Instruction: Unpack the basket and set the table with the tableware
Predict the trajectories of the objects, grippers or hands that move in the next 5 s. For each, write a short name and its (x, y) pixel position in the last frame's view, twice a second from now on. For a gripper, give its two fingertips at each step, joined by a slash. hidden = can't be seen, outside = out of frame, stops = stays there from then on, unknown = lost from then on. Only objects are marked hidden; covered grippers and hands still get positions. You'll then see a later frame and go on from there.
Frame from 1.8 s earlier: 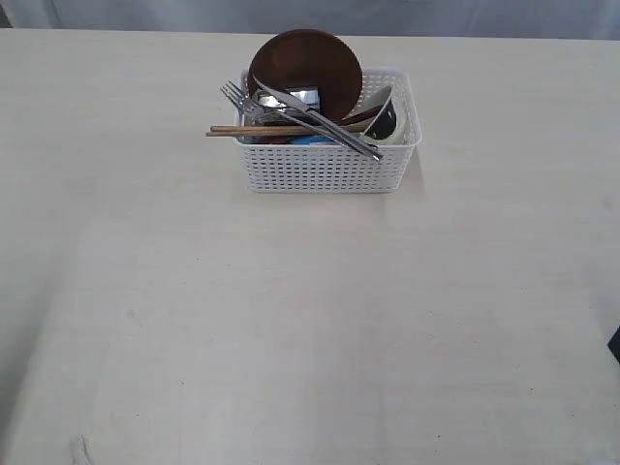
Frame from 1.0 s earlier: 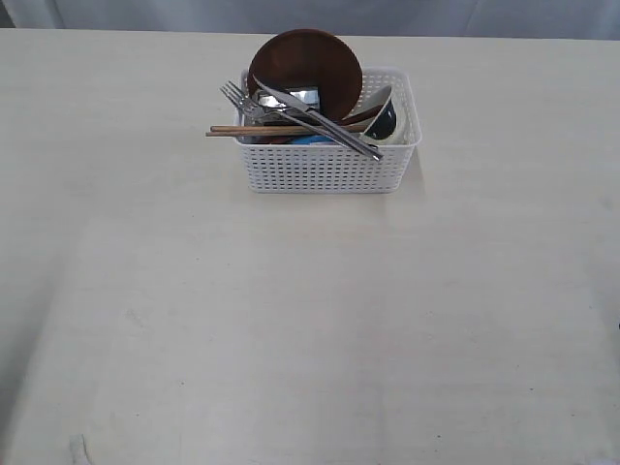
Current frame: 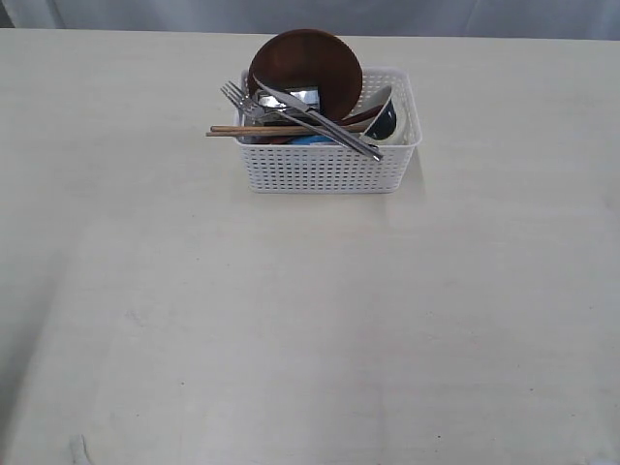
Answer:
silver table knife: (318, 117) (318, 117) (318, 117) (318, 117) (318, 117) (318, 117) (319, 112) (321, 102) (323, 82) (324, 21) (109, 114)
robot's right gripper: outside (515, 59)/(516, 59) (427, 101)/(428, 100) (377, 15)/(378, 15) (286, 43)/(305, 32) (308, 114)/(327, 98) (309, 123)/(328, 107) (314, 125)/(321, 119) (312, 90)/(320, 84) (299, 30)/(311, 26) (104, 126)/(121, 125)

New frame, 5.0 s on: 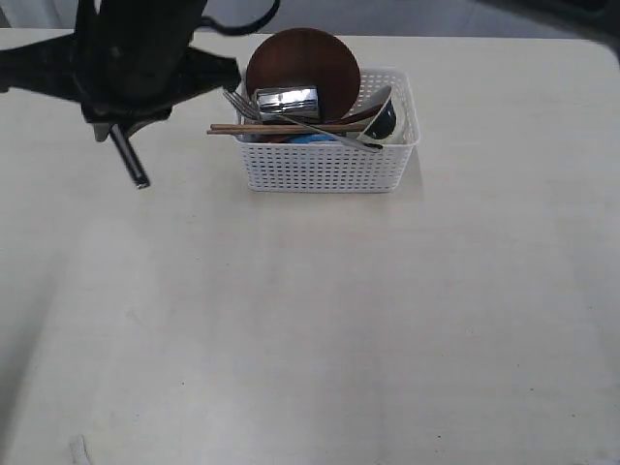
silver table knife: (109, 114) (130, 227) (137, 236) (144, 244) stops
silver fork: (298, 123) (298, 123) (298, 123) (298, 123) (298, 123) (298, 123) (298, 123) (298, 123) (298, 123) (300, 124) (294, 44)
robot's right gripper: (104, 126)/(121, 125) (123, 232)/(137, 233) (140, 249)/(153, 251) (137, 241)/(150, 243) (87, 176)/(125, 177) (265, 42)/(297, 27) (294, 124)/(313, 108) (281, 122)/(299, 106) (279, 127)/(296, 112) (287, 124)/(289, 122) (273, 37)/(276, 35)

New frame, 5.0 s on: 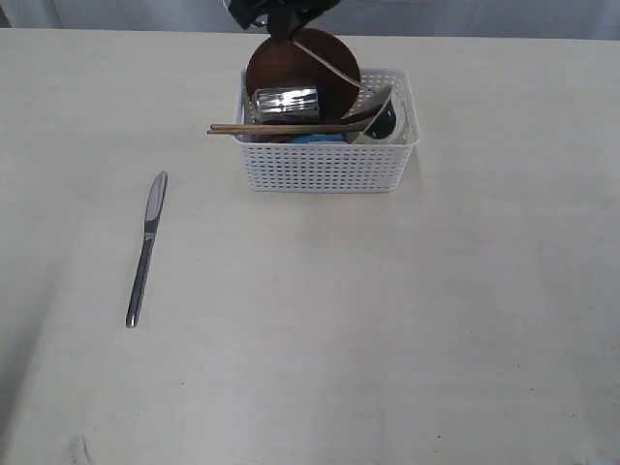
silver fork: (294, 44) (149, 135) (174, 217) (175, 239) (175, 262) (177, 263) (179, 258) stops
robot's right gripper: (273, 37)/(276, 35) (131, 116)/(136, 115) (170, 216)/(174, 215) (194, 236)/(197, 236) (182, 254)/(184, 254) (201, 242)/(203, 241) (202, 232)/(204, 232) (170, 233)/(203, 231) (179, 231)/(207, 225) (207, 258)/(207, 258) (197, 275)/(197, 275)

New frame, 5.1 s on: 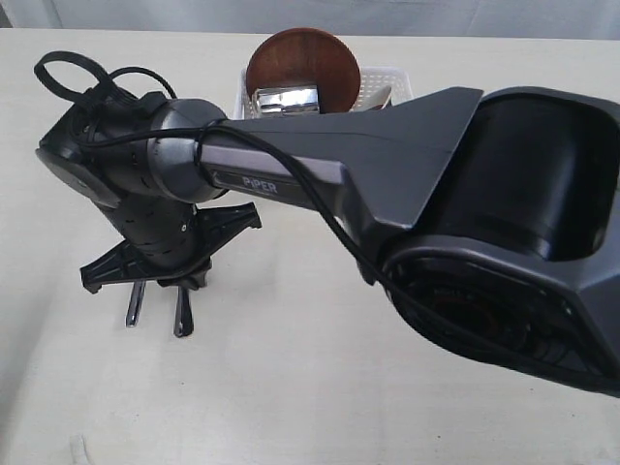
round brown plate: (303, 77) (303, 77) (303, 77) (303, 77) (303, 77) (303, 77) (303, 77) (303, 77) (299, 78) (292, 51) (353, 13)
dark wooden spoon: (318, 127) (318, 127) (318, 127) (318, 127) (318, 127) (318, 127) (318, 127) (318, 127) (304, 132) stops
wooden chopstick: hidden hidden hidden hidden (289, 127) (289, 127) (289, 127) (289, 127) (275, 129) (269, 132) (269, 130)
wooden chopstick: hidden hidden hidden hidden (285, 131) (285, 131) (285, 131) (285, 131) (272, 134) (267, 136) (267, 134)
white plastic basket: (325, 133) (325, 133) (325, 133) (325, 133) (325, 133) (325, 133) (325, 133) (325, 133) (315, 137) (310, 137) (310, 137)
robot's right gripper: (198, 278)/(198, 278) (192, 295)/(192, 295) (186, 298)/(186, 298) (184, 288)/(184, 288) (235, 60)/(235, 60) outside (337, 16)/outside (316, 48)/(336, 29) (322, 56)/(327, 50) (318, 34)/(324, 28) outside

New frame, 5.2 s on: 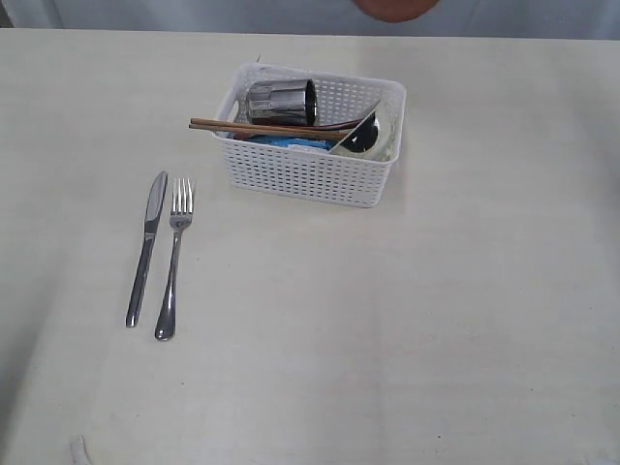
round brown plate: (395, 0) (495, 88) (494, 95) (493, 103) stops
dark wooden spoon: (299, 130) (299, 130) (299, 130) (299, 130) (299, 130) (299, 130) (299, 130) (300, 127) (301, 100) (299, 56) hidden
wooden chopstick: (269, 128) (269, 128) (269, 128) (269, 128) (269, 128) (269, 128) (269, 128) (269, 130) (276, 106) (290, 65) (413, 11)
wooden chopstick: (267, 132) (267, 132) (267, 132) (267, 132) (267, 132) (267, 132) (267, 132) (267, 133) (267, 126) (268, 111) (268, 108)
robot's right gripper: outside (527, 71)/(537, 76) (525, 94)/(532, 102) (535, 74)/(552, 97) outside (280, 52)/(310, 26) (290, 115)/(320, 86) (311, 156)/(337, 127) (319, 148)/(329, 136) (315, 101)/(318, 97) outside

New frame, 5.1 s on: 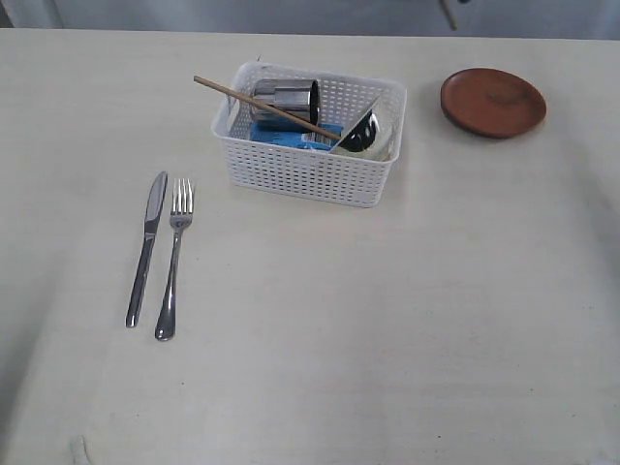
dark wooden spoon: hidden (599, 99) (593, 180) (599, 201) (590, 213) stops
wooden chopstick: (441, 0) (584, 101) (579, 178) (585, 201) (573, 212) stops
wooden chopstick: (268, 108) (268, 108) (268, 108) (268, 108) (268, 108) (268, 108) (268, 108) (268, 108) (271, 103) (282, 73) (302, 52)
robot's right gripper: outside (578, 141)/(584, 143) (559, 203)/(565, 205) (577, 239)/(584, 241) (568, 205)/(600, 215) (336, 16)/(362, 15) (282, 116)/(313, 101) (299, 130)/(329, 112) (297, 140)/(320, 126) (309, 121)/(312, 119) (360, 14)/(364, 12)

